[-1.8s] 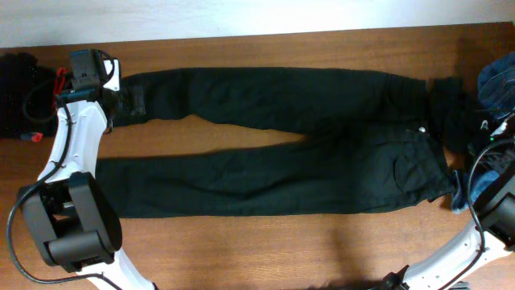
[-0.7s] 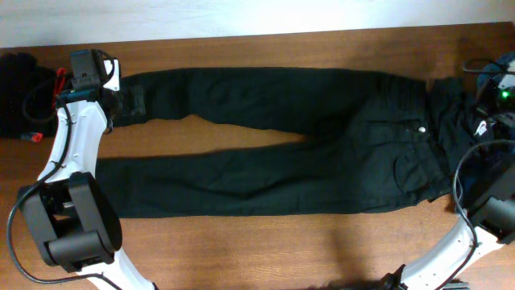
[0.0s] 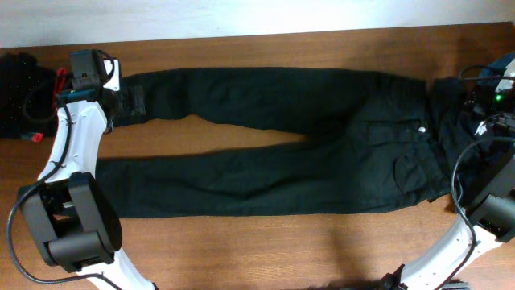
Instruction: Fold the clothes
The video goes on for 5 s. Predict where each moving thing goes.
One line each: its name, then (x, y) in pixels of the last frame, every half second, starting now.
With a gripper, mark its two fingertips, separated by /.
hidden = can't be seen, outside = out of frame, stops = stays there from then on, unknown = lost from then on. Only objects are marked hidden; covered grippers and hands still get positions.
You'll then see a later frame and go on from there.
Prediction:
small dark garment: (467, 126) (467, 126) (474, 119) (494, 123) (504, 145) (501, 148) stops
robot's right gripper: (465, 107)/(496, 120) (459, 125)/(473, 131) (486, 104)/(486, 105) outside outside outside outside outside (475, 55)/(513, 79) (466, 53)/(505, 76) (466, 53)/(505, 76)

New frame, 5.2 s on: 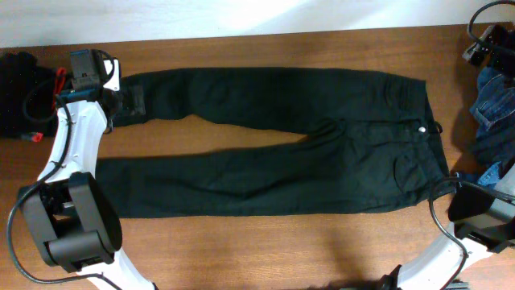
robot's left gripper: (98, 105)/(137, 101) (98, 105)/(137, 101) (98, 105)/(137, 101) (98, 105)/(137, 101) (98, 105)/(137, 101) (98, 105)/(137, 101) (98, 105)/(137, 101) (98, 105)/(137, 101) (84, 83)/(125, 81) (109, 108)/(148, 105) (76, 125)/(128, 119)
robot's right gripper: (466, 53)/(505, 76) (466, 53)/(505, 76) (466, 53)/(505, 76) (466, 53)/(505, 76) (466, 53)/(505, 76) (466, 53)/(505, 76) (466, 53)/(505, 76) (466, 53)/(505, 76) (470, 46)/(509, 69) (462, 64)/(504, 85) (479, 124)/outside

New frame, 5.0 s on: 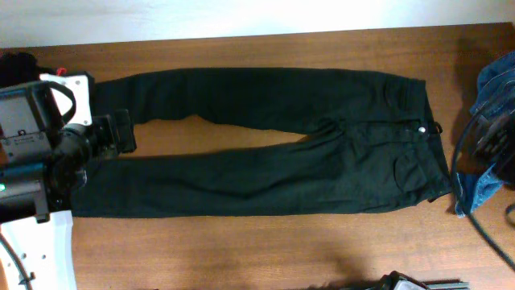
robot's left gripper: (76, 125)/(128, 119) (84, 162)/(128, 146) (84, 191)/(119, 165) (86, 199)/(115, 168) (84, 203)/(109, 169) (85, 210)/(107, 175) (80, 223)/(97, 187) (71, 238)/(83, 201) (61, 227)/(72, 194) (64, 216)/(67, 207) (70, 208)/(70, 208)
robot's right gripper: (479, 124)/outside (425, 166)/(465, 192) (431, 163)/(464, 194) (425, 179)/(453, 210) (425, 177)/(450, 209) (418, 177)/(442, 207) (417, 175)/(441, 204) (414, 176)/(438, 205) (414, 173)/(437, 202) (416, 175)/(436, 199) (426, 188)/(426, 188)

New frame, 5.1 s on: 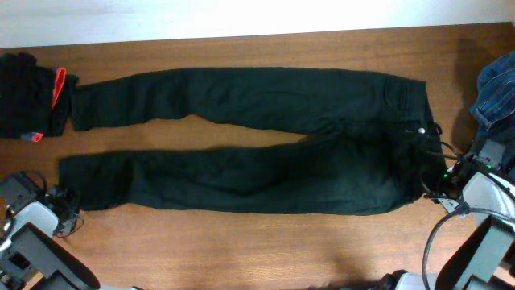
black trousers: (286, 141) (285, 137) (282, 126) (275, 116) (270, 112) (273, 106) (277, 102) (278, 101) (278, 101) (280, 100) (282, 99)
robot's left gripper: (73, 206)/(73, 206) (56, 186)/(56, 186) (42, 169)/(42, 169) (33, 140)/(33, 140) (30, 134)/(30, 134) (41, 120)/(41, 120) (46, 105)/(46, 105) (51, 104)/(51, 104) (63, 112)/(63, 112) (59, 99)/(60, 96) (61, 85)/(70, 71)
robot's right gripper: (426, 189)/(426, 189) (438, 169)/(438, 169) (448, 141)/(448, 141) (455, 123)/(455, 123) (447, 91)/(447, 91) (447, 82)/(448, 83) (448, 68)/(448, 68) (441, 69)/(442, 70) (435, 66)/(435, 66) (435, 52)/(437, 56) (435, 34)/(449, 66)

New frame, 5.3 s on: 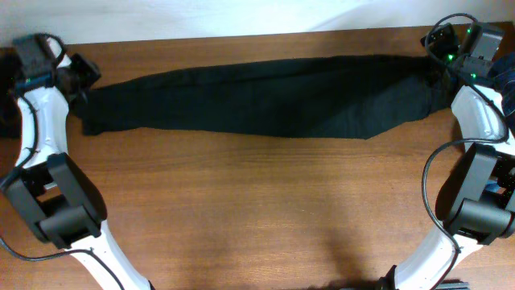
robot's left gripper: (85, 75)/(95, 66) (138, 81)/(141, 80) (180, 83)/(185, 82) (181, 94)/(181, 94) (176, 97)/(176, 97) (160, 97)/(160, 97) (160, 95)/(160, 95) (169, 92)/(173, 91) (175, 90)/(180, 90) (174, 87)/(181, 86) (174, 85)/(181, 85)
robot's right gripper: (434, 32)/(449, 63) (430, 52)/(436, 87) (431, 55)/(447, 89) (421, 73)/(449, 97) (435, 79)/(435, 79) (406, 80)/(406, 80) (402, 75)/(403, 75) (399, 78)/(408, 81) (400, 90)/(405, 91) (393, 92)/(397, 93) (387, 79)/(390, 80)

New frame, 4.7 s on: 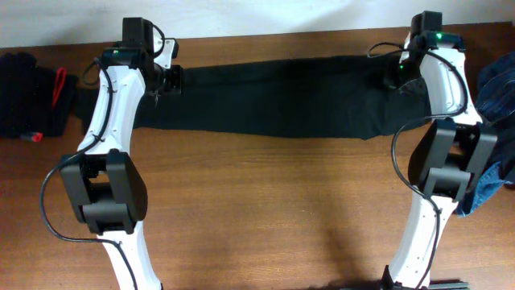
black trousers: (284, 97) (285, 94) (286, 91) (286, 94) (286, 96) (286, 105) (286, 133) (286, 138) stops
robot's left gripper: (174, 86)/(181, 86) (174, 85)/(182, 85) (168, 86)/(187, 86) (176, 93)/(179, 93) (180, 101)/(180, 101) (179, 113)/(179, 113) (176, 154)/(176, 154) (172, 157)/(172, 157) (138, 113)/(167, 109) (161, 116)/(181, 113) (169, 117)/(189, 115)
robot's right gripper: (392, 87)/(395, 88) (386, 72)/(389, 73) (362, 71)/(393, 76) (363, 63)/(396, 68) (370, 82)/(370, 82) (369, 108)/(369, 108) (367, 134)/(367, 134) (357, 134)/(358, 134) (406, 87)/(443, 100) (454, 90)/(484, 119) (441, 90)/(461, 117)

